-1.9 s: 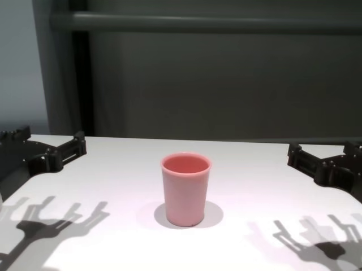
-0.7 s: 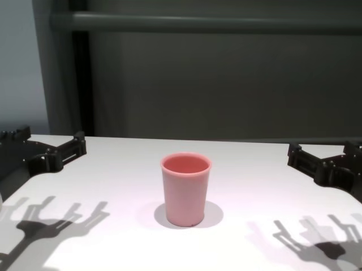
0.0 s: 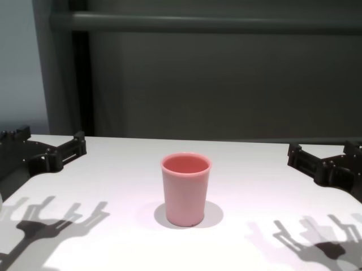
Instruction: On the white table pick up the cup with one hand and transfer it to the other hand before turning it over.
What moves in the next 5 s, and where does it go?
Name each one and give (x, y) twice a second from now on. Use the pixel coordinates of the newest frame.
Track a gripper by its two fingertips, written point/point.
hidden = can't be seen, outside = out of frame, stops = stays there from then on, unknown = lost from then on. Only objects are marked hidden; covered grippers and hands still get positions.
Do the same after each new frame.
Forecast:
robot's left gripper: (30, 130)/(80, 135) (30, 130)/(80, 135) (30, 130)/(80, 135) (30, 130)/(80, 135) (31, 124)/(81, 132) (31, 97)/(80, 113) (39, 57)/(84, 84) (67, 24)/(103, 65) (101, 16)/(122, 69) (126, 27)/(131, 85) (141, 39)/(137, 96)

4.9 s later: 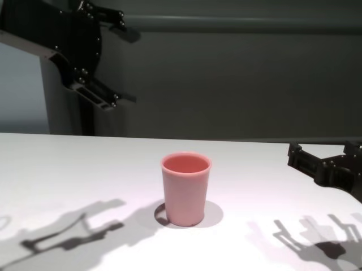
robot's left gripper: (139, 36)/(136, 94) (149, 50)/(140, 107) (152, 62)/(139, 119) (155, 79)/(137, 134) (160, 103)/(135, 155) (169, 123)/(138, 171) (176, 134)/(144, 178) (185, 147)/(150, 189) (194, 156)/(157, 197) (195, 165)/(157, 204) (196, 174)/(157, 212)

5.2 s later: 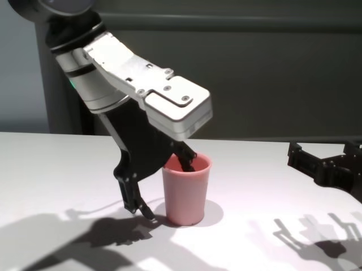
pink plastic cup: (186, 189) (186, 189) (186, 189) (185, 188) (185, 187) (184, 186) (185, 180) (187, 177) (195, 163) (199, 137) (201, 114)
robot's left gripper: (196, 175)/(157, 212) (196, 171)/(159, 208) (197, 171)/(159, 208) (195, 173)/(162, 206) (189, 180)/(168, 201) (182, 184)/(174, 193) (179, 185)/(176, 189) (182, 183)/(179, 186) (192, 173)/(190, 177) (201, 150)/(200, 154) (202, 123)/(203, 127)

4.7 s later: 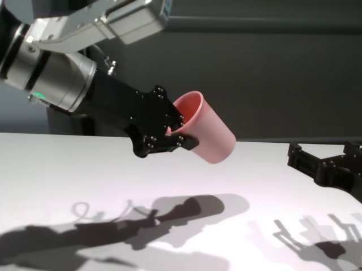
pink plastic cup: (201, 127) (200, 105) (200, 83) (200, 60) (210, 54) (219, 49) (226, 42) (226, 40) (226, 42) stops
robot's left gripper: (202, 139)/(201, 143) (202, 114)/(203, 117) (202, 89)/(204, 92) (203, 66)/(205, 68) (211, 58)/(213, 60) (221, 55)/(223, 57) (227, 47)/(229, 49) (225, 43)/(227, 44) (225, 48)/(227, 50) stops

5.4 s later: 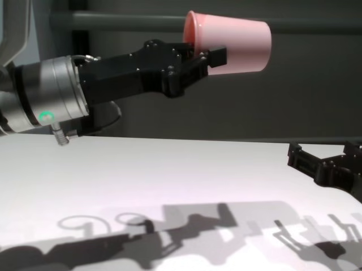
robot's right gripper: (296, 144)/(349, 143) (301, 143)/(353, 145) (316, 135)/outside (331, 118)/outside (338, 96)/outside (344, 74)/outside (349, 60)/outside (351, 52)/outside (349, 46)/(361, 93) (348, 40)/(357, 89) (346, 33)/(351, 84)

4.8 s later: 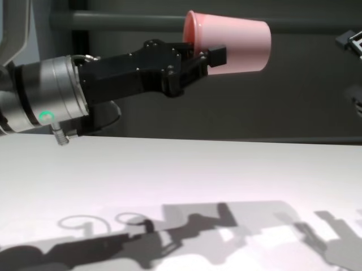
robot's right gripper: (346, 35)/(353, 85) (343, 27)/(344, 79) (330, 20)/(325, 75) (311, 15)/(304, 71) (298, 10)/(290, 67) (289, 8)/(282, 65) (279, 11)/(271, 68) (268, 9)/(259, 67) (261, 5)/(251, 63) (256, 5)/(246, 63) (253, 6)/(242, 64)

